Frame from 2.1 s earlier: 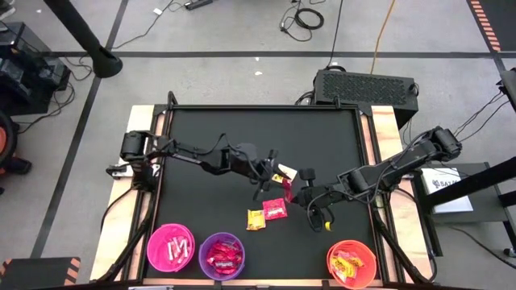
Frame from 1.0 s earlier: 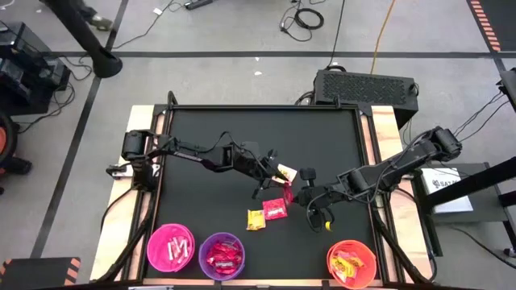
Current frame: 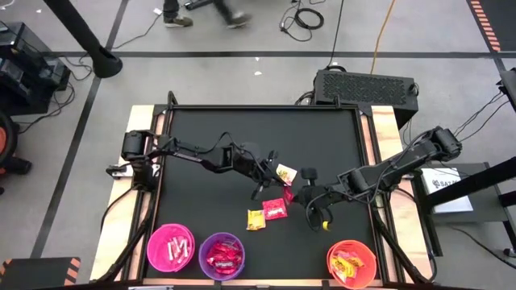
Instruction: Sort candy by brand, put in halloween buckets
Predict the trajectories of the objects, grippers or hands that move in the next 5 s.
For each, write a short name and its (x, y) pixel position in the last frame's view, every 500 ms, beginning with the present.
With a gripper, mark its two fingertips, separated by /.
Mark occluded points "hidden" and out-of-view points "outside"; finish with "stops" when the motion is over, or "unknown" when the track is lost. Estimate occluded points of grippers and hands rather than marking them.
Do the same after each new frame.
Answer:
red candy packet: (287, 193) (283, 174) (269, 155) (255, 157) (248, 167) (241, 176) (241, 180) (235, 224) (226, 252) (225, 256) (225, 256)
left gripper: (288, 185)/(286, 187) (277, 170)/(277, 172) (261, 153)/(261, 155) (246, 157)/(246, 159) (240, 170)/(241, 171) (235, 182)/(235, 184) (232, 177)/(232, 179) (226, 220)/(225, 222) (219, 246)/(217, 250) (223, 242)/(218, 252) (234, 213)/(231, 225)
right gripper: (289, 198)/(289, 202) (297, 178)/(294, 189) (305, 171)/(301, 183) (304, 172)/(300, 184) (304, 172)/(300, 184) (303, 172)/(299, 184) (303, 172)/(299, 184) (301, 179)/(297, 191) (295, 193)/(291, 205) (290, 200)/(286, 212) (288, 191)/(285, 202)

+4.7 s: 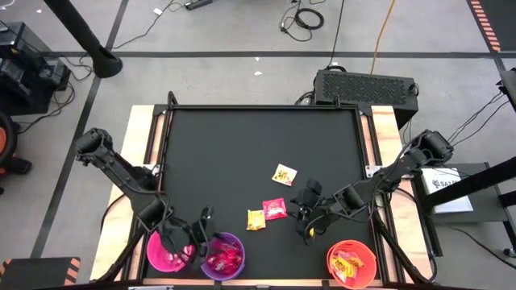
pale yellow candy packet: (284, 175) (284, 175) (284, 175) (284, 174) (284, 174) (280, 178) (273, 183) stops
left gripper: (226, 238)/(219, 251) (239, 197)/(239, 208) (243, 176)/(245, 187) (240, 174)/(243, 184) (240, 172)/(243, 182) (244, 174)/(247, 185) (256, 177)/(258, 188) (267, 178)/(269, 188) (269, 180)/(270, 188) stops
right gripper: (290, 201)/(286, 213) (286, 185)/(284, 196) (285, 177)/(283, 187) (285, 177)/(283, 184) (285, 177)/(283, 181) (282, 179)/(282, 181) (280, 181)/(280, 183) stops

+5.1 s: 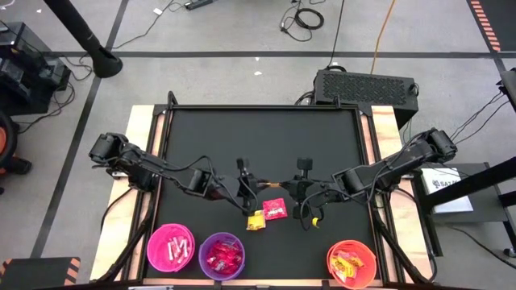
pale yellow candy packet: (272, 184) (272, 184) (272, 184) (271, 187) (264, 201) (261, 205) (266, 198) (276, 187) (280, 186) (281, 192) (281, 192)
left gripper: (270, 181)/(271, 186) (271, 181)/(272, 186) (271, 182)/(272, 186) (269, 187)/(269, 189) (262, 207)/(262, 209) (258, 213)/(258, 216) (261, 200)/(263, 202) (270, 185)/(271, 188) (273, 185)/(273, 187) stops
right gripper: (279, 184)/(279, 185) (279, 184)/(279, 185) (279, 184)/(279, 186) (282, 183)/(280, 189) (289, 178)/(286, 193) (293, 177)/(289, 193) (292, 177)/(289, 193) (290, 177)/(285, 192) (288, 181)/(286, 197) (285, 182)/(284, 198) (282, 188)/(281, 196)

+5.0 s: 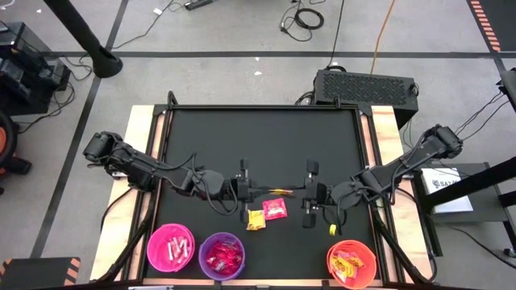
pale yellow candy packet: (281, 192) (284, 195) (303, 214) (329, 246) (346, 263) (347, 259) stops
left gripper: (274, 189)/(274, 191) (272, 186)/(272, 192) (261, 178)/(261, 194) (256, 177)/(257, 194) (253, 178)/(255, 194) (254, 180)/(255, 195) (251, 180)/(251, 196) stops
right gripper: (282, 188)/(281, 196) (286, 193)/(286, 196) (308, 212)/(308, 214) (333, 244)/(334, 247) (346, 260)/(348, 267) (327, 247)/(330, 259) (288, 227)/(287, 239) (267, 221)/(265, 232) (261, 222)/(261, 231) (261, 222)/(261, 228) (264, 221)/(264, 224)

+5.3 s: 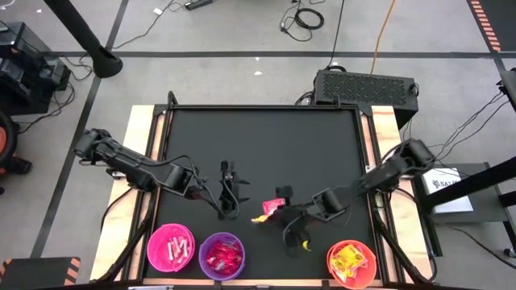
bright yellow candy packet: (260, 218) (263, 208) (265, 198) (267, 189) (268, 189) (268, 189) (267, 190) (257, 172) stops
left gripper: (251, 183)/(251, 198) (256, 183)/(257, 198) (262, 183)/(263, 199) (267, 184)/(268, 198) (268, 185)/(268, 192) (268, 187)/(268, 191) (267, 188)/(267, 192) (255, 170)/(255, 174) (251, 165)/(251, 169) (251, 167)/(250, 172) (251, 170)/(250, 175)
right gripper: (267, 218)/(267, 221) (270, 208)/(270, 211) (273, 198)/(273, 201) (275, 190)/(275, 193) (275, 190)/(275, 193) (277, 188)/(276, 192) (285, 176)/(283, 188) (292, 177)/(289, 191) (296, 178)/(292, 192) (296, 178)/(293, 191) (290, 181)/(289, 197)

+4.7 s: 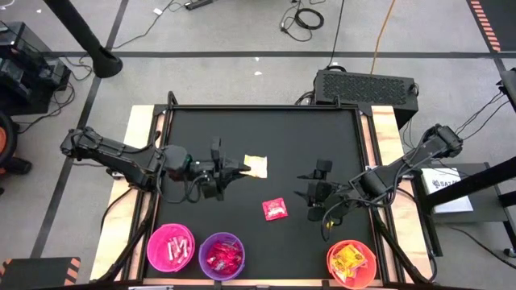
bright yellow candy packet: (254, 167) (253, 174) (257, 180) (263, 185) (265, 186) (266, 187) (274, 202) (325, 253) (345, 261) (348, 264) (349, 265)
left gripper: (251, 168)/(249, 173) (251, 172)/(250, 175) (255, 178)/(255, 180) (261, 182)/(261, 185) (264, 184)/(264, 186) (263, 184)/(263, 188) (255, 175)/(253, 193) (248, 172)/(248, 191) (247, 171)/(247, 190) (259, 175)/(259, 193) (265, 181)/(263, 197)
right gripper: (297, 177)/(293, 191) (286, 183)/(285, 201) (275, 180)/(272, 198) (267, 178)/(264, 195) (265, 180)/(264, 193) (265, 185)/(265, 188) (277, 200)/(277, 203) (328, 249)/(329, 253) (347, 259)/(348, 263) (347, 250)/(352, 263) (309, 216)/(308, 232)

